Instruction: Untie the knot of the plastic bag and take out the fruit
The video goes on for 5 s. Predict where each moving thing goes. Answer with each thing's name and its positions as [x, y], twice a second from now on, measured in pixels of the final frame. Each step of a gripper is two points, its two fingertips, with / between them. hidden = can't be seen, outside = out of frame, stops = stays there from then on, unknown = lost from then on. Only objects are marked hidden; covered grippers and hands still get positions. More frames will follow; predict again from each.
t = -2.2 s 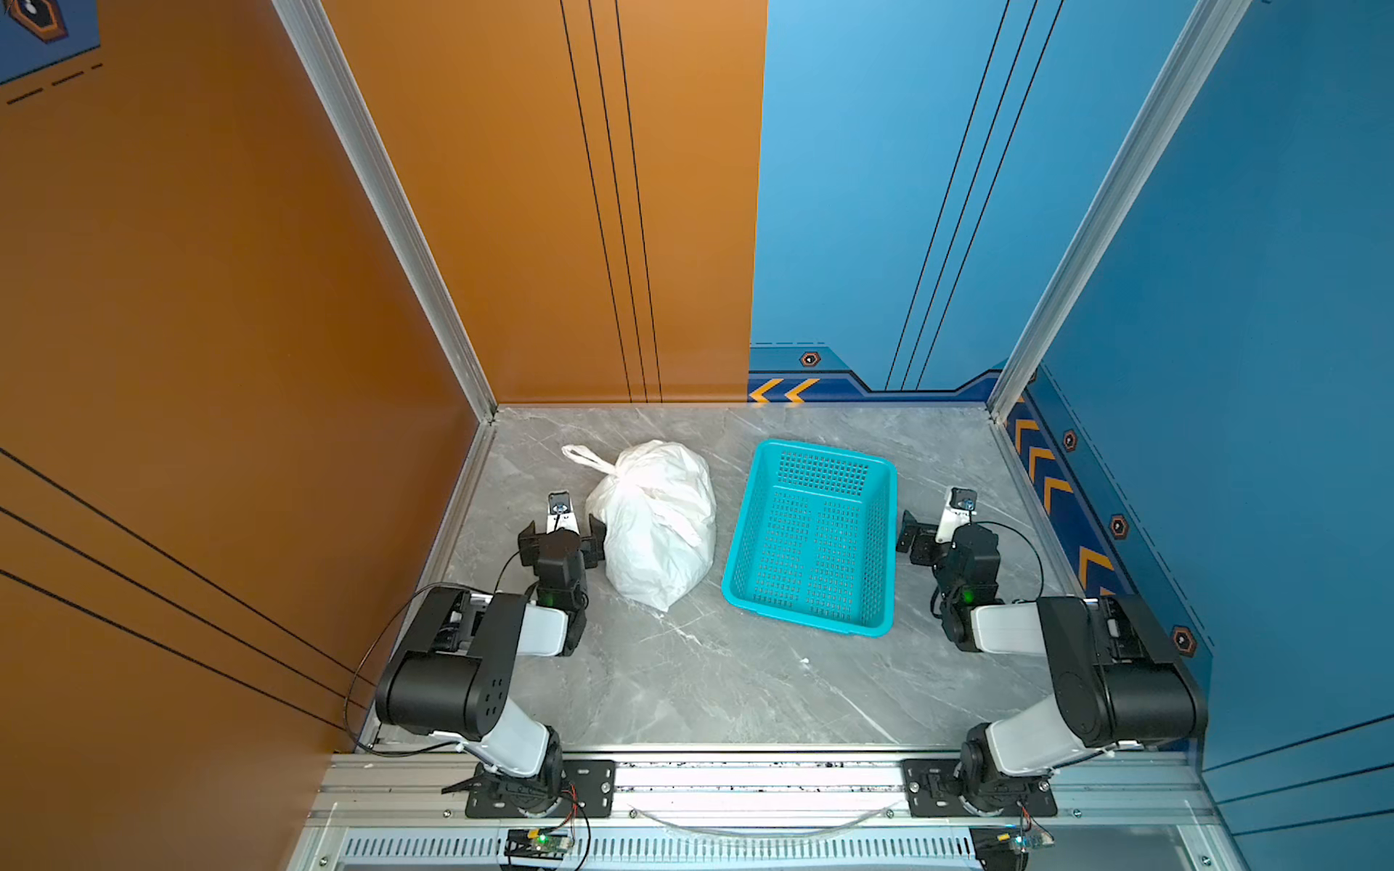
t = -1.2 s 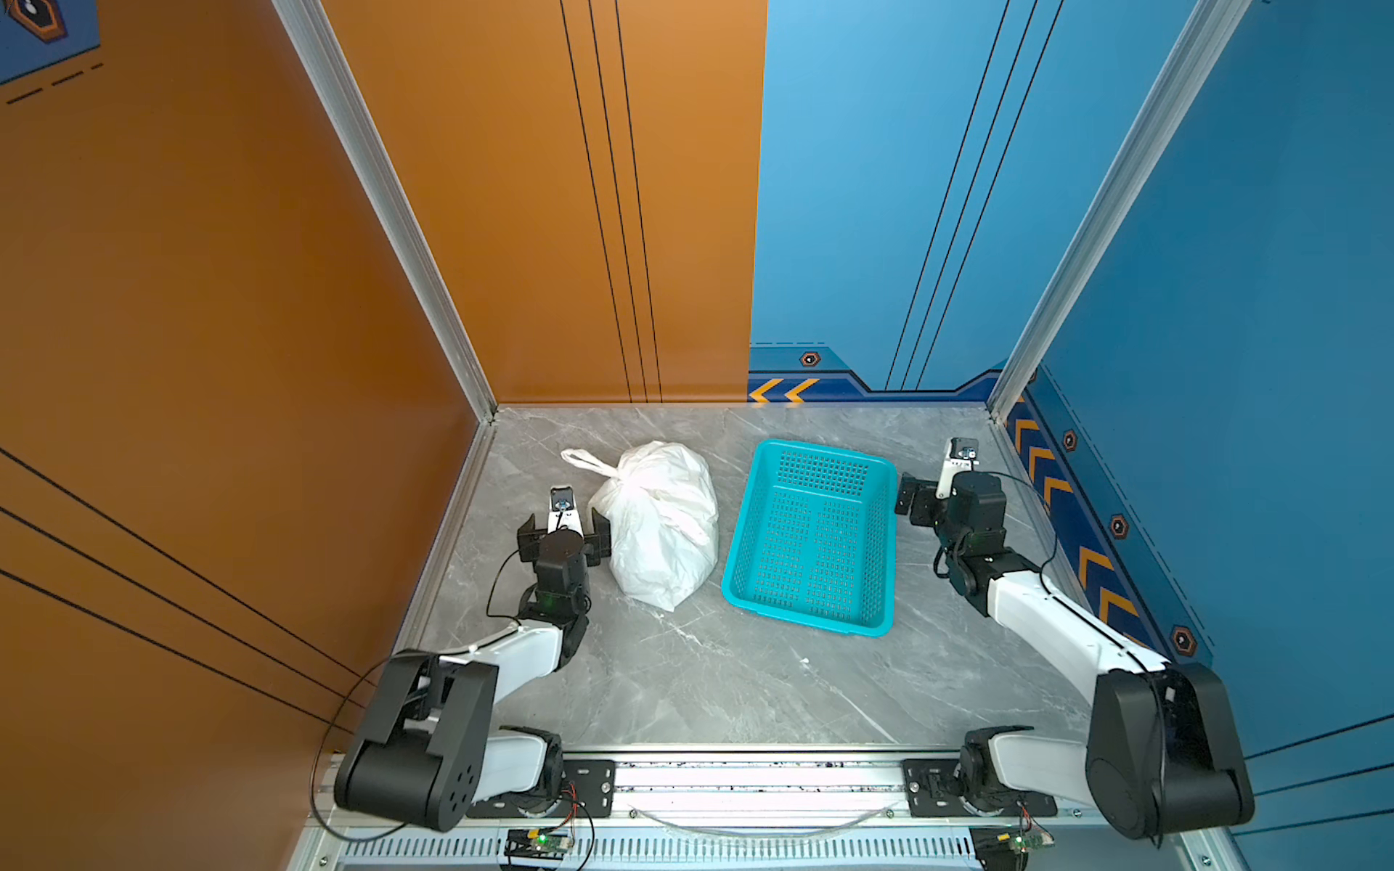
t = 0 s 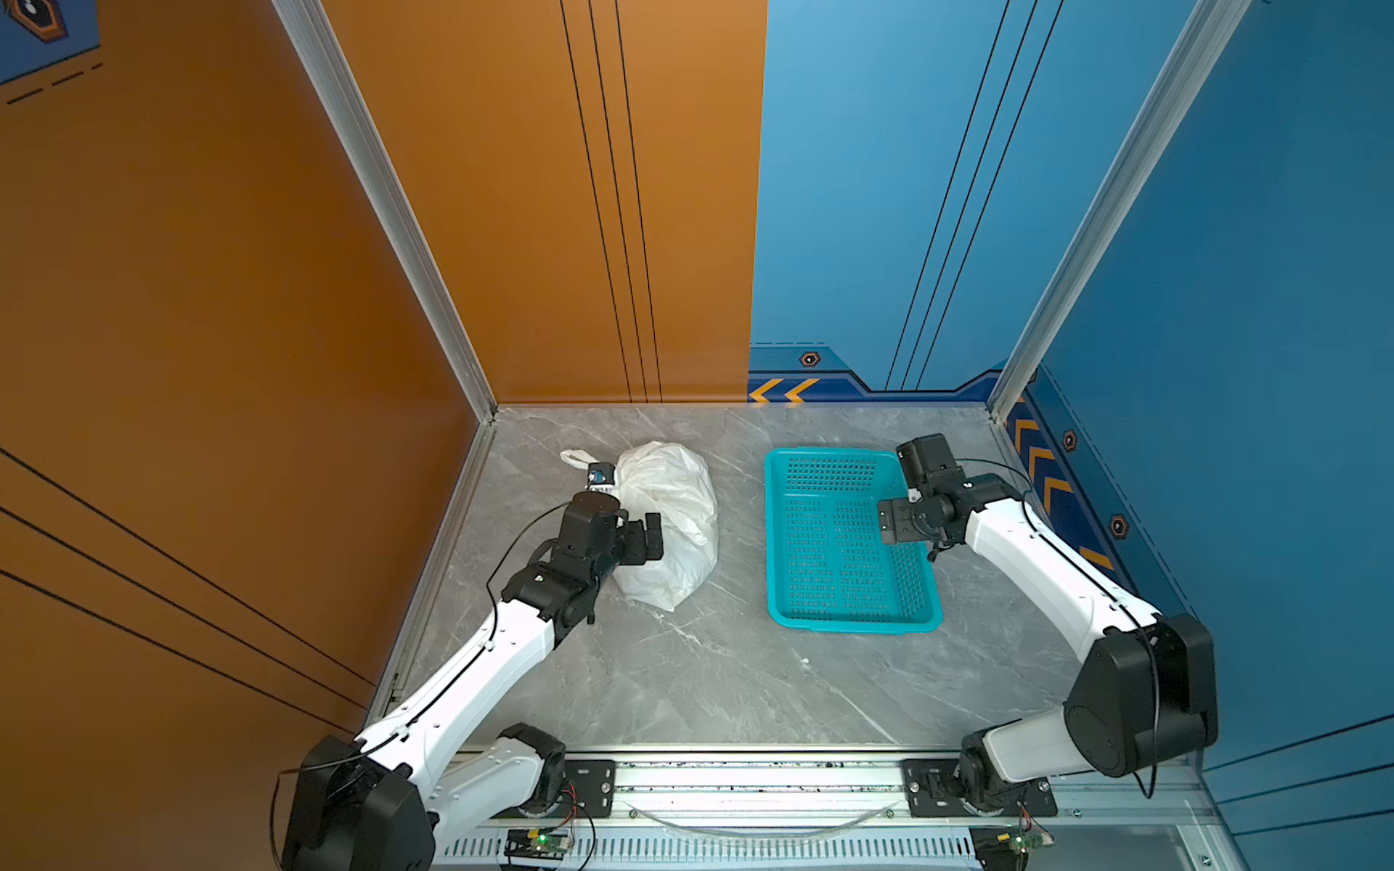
white plastic bag: [656, 520] [656, 520] [656, 520] [656, 520] [656, 520] [656, 520] [656, 520] [657, 520] [681, 530] [728, 575] [752, 621]
teal plastic basket: [847, 538] [848, 538] [852, 528] [918, 492] [937, 471] [941, 453] stops
robot's left gripper: [602, 518]/[657, 517] [643, 538]/[696, 541] [641, 542]/[695, 544] [641, 543]/[695, 545] [641, 541]/[695, 543] [638, 539]/[693, 541] [606, 495]/[664, 490] [615, 491]/[649, 489] [656, 499]/[657, 499] [740, 567]/[741, 567] [734, 590]/[735, 591]
robot's right gripper: [892, 525]/[952, 521] [747, 544]/[795, 529] [771, 551]/[783, 547] [855, 511]/[862, 509] [869, 471]/[876, 470] [866, 467]/[893, 464] [843, 453]/[892, 447] [834, 476]/[887, 468] [834, 484]/[888, 476] [822, 501]/[876, 488] [772, 577]/[808, 550]

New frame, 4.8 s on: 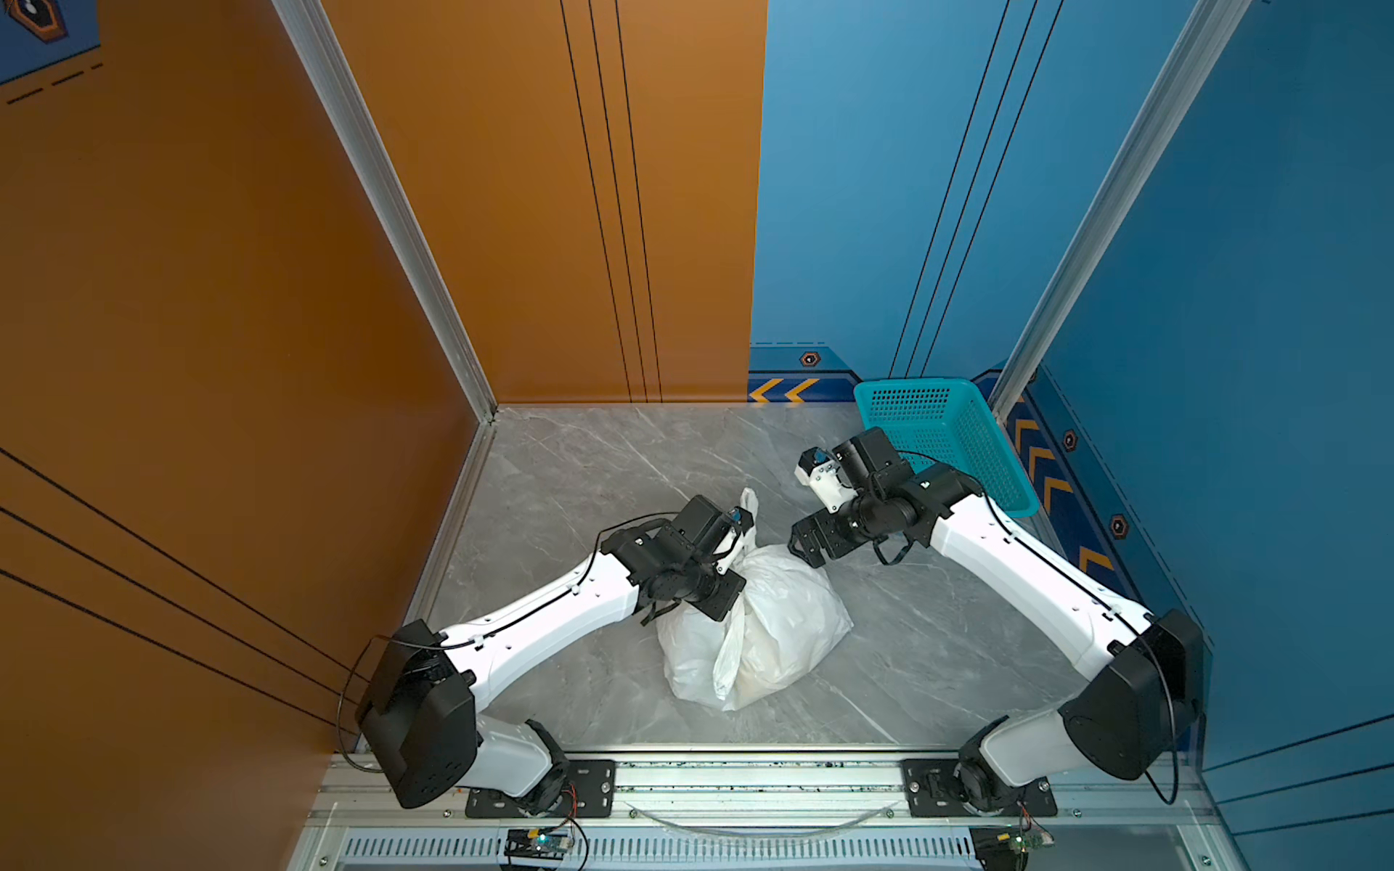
white plastic bag: [752, 621] [752, 621] [750, 621] [755, 610] [764, 592] [760, 594] stops
robot's left gripper: [732, 593]/[733, 593] [729, 596]/[730, 596] [725, 599]/[726, 599] [718, 587]/[719, 587] [669, 548]/[670, 549] [654, 544]/[654, 545] [661, 532]/[662, 532] [661, 528]/[662, 528] [656, 531]/[657, 531] [622, 502]/[676, 515] [710, 492]/[762, 519]
robot's right gripper: [792, 547]/[836, 524] [748, 595]/[779, 563] [743, 592]/[764, 571] [754, 586]/[756, 585] [854, 541]/[855, 541] [846, 566]/[877, 559] [785, 557]/[832, 521] [761, 550]/[801, 521] [828, 513]/[836, 510] [815, 514]/[816, 513] [806, 498]/[807, 497]

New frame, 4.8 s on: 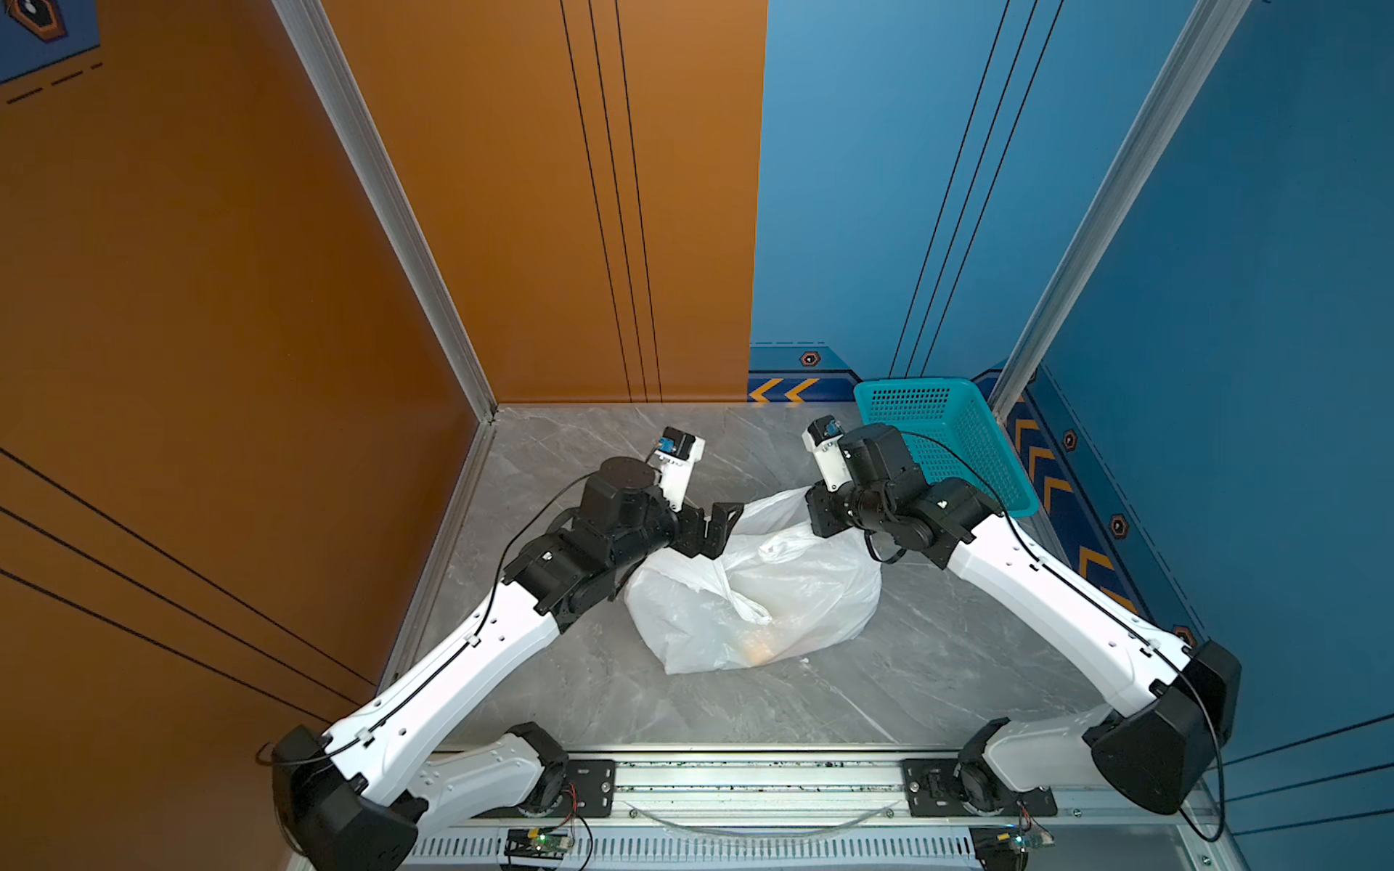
robot's left gripper: [688, 484]/[740, 508] [690, 482]/[745, 503] [634, 494]/[685, 509] [663, 505]/[665, 506] [688, 499]/[689, 499] [694, 494]/[702, 497] [659, 504]/[716, 519] [599, 538]/[655, 545] [647, 512]/[703, 540] [667, 485]/[716, 517] [674, 495]/[675, 495]
robot's right gripper: [807, 498]/[808, 497] [811, 497]/[813, 496] [847, 501]/[849, 501] [828, 517]/[867, 502] [761, 517]/[801, 478] [751, 503]/[762, 489] [759, 496]/[760, 495] [795, 485]/[797, 484] [778, 487]/[779, 487] [752, 498]/[753, 497] [748, 499]/[751, 496]

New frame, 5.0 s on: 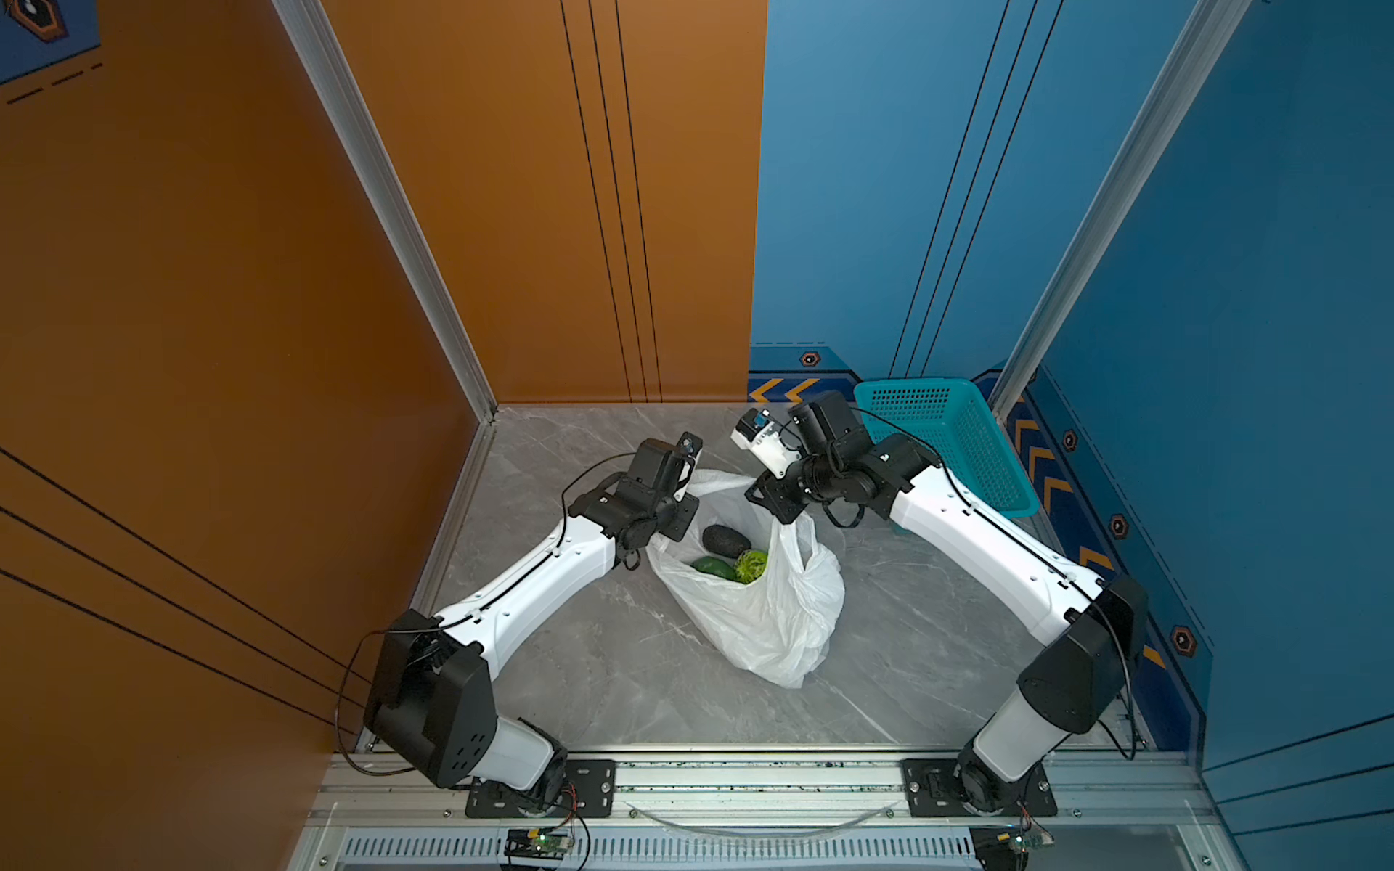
white plastic bag: [749, 575] [757, 582] [758, 591] [748, 595] [770, 597] [780, 602] [778, 615] [783, 617] [780, 604] [783, 572] [783, 553]
robot's left gripper: [674, 497]/[675, 498] [684, 532]/[685, 532] [679, 535]/[680, 535] [680, 570]/[681, 570] [696, 556]/[697, 556] [701, 555]/[702, 555] [694, 544]/[695, 544] [712, 557]/[713, 556] [710, 570]/[711, 570] [717, 567]/[718, 567] [726, 548]/[727, 548]
robot's right gripper: [748, 497]/[754, 491] [745, 502]/[789, 466] [723, 584]/[771, 558] [777, 554]/[830, 540] [754, 579]/[807, 560] [750, 584]/[799, 571] [807, 666]/[858, 644] [760, 612]/[813, 600] [732, 531]/[776, 530] [737, 504]/[781, 499] [760, 533]/[806, 523]

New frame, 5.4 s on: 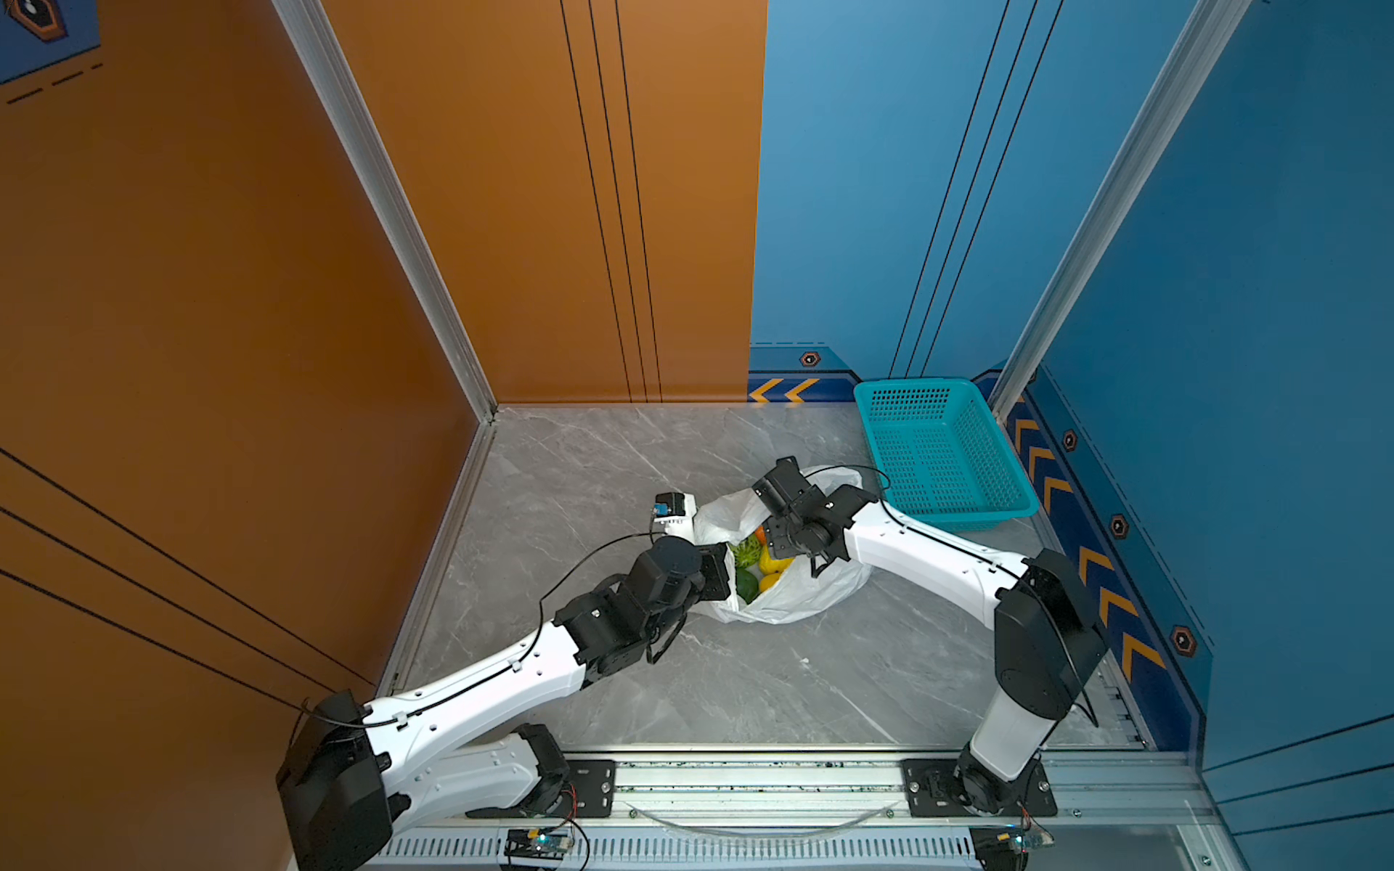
white plastic bag: [782, 549] [784, 555] [779, 551] [782, 553] [794, 558] [795, 555] [795, 557] [796, 563] [797, 571] stops
yellow-orange fruit: [771, 581] [771, 581] hidden hidden hidden hidden hidden hidden [773, 610] hidden hidden
robot's left gripper: [725, 546]/[726, 546] [724, 551]/[725, 551] [717, 553]/[718, 553] [694, 549]/[695, 549] [700, 549]/[701, 549] [703, 548]/[704, 548] [708, 553]/[709, 553] [704, 562]/[705, 562] [708, 584]/[709, 584] stops
robot's right gripper: [776, 536]/[817, 527] [804, 529]/[807, 528] [800, 530]/[802, 530] [916, 553]/[918, 554] [922, 554]/[960, 567] [846, 514]/[893, 513] [769, 570]/[809, 561] [781, 643]/[821, 629] [751, 589]/[799, 584] [750, 604]/[798, 603] [747, 606]/[794, 608]

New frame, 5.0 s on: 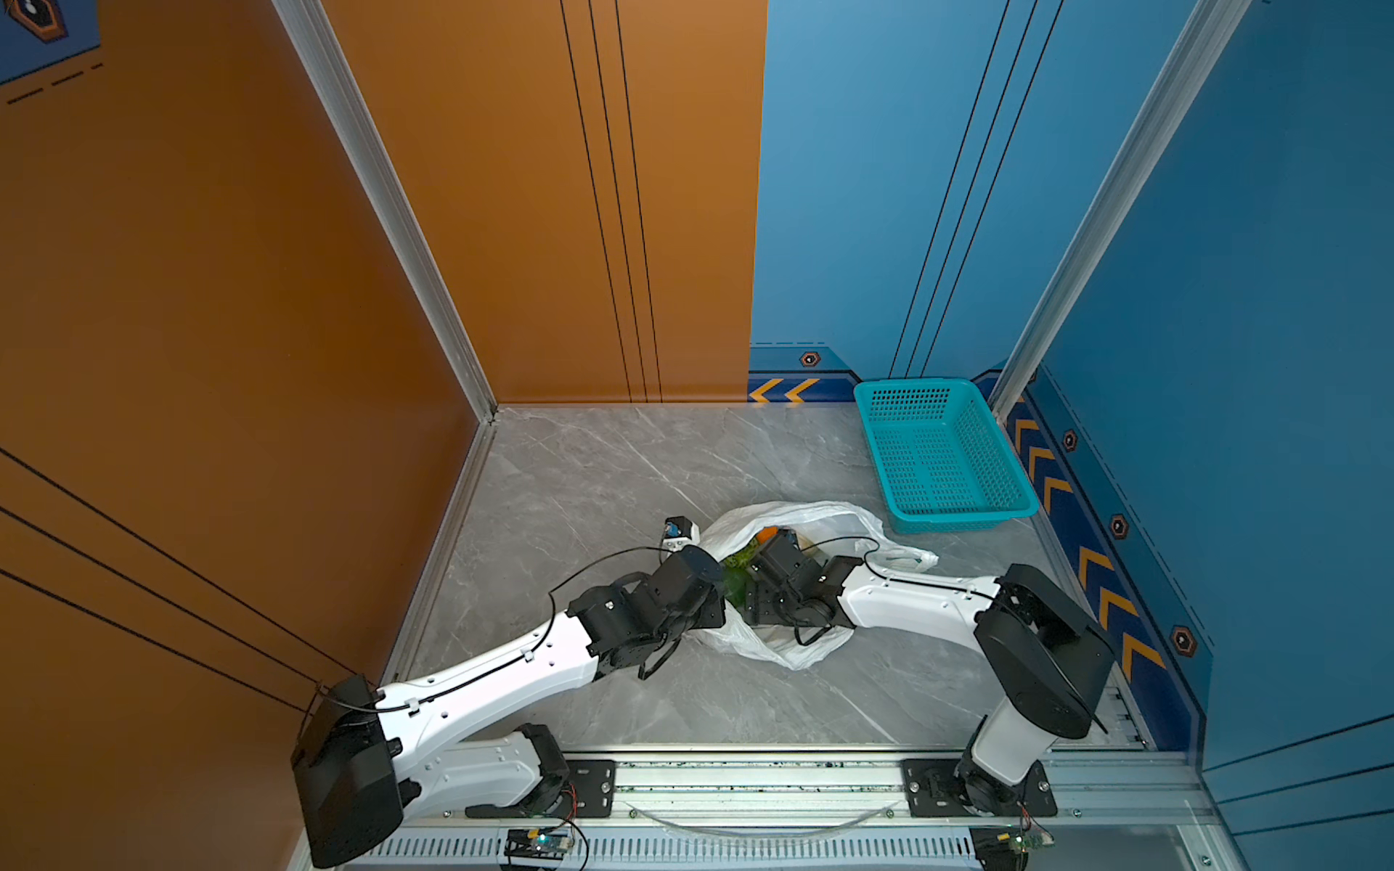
yellow-orange fruit: hidden hidden [767, 579] [809, 534] [871, 497] [913, 480] [913, 496] [915, 494] hidden hidden [915, 494]
robot's right gripper: [747, 606]/[794, 608] [751, 607]/[781, 609] [752, 582]/[783, 582] [808, 480]/[836, 488] [902, 434]/[927, 449] [898, 478]/[922, 492] [890, 470]/[930, 490] [865, 427]/[913, 442] [776, 510]/[831, 503] [770, 599]/[825, 582] [757, 607]/[810, 603]

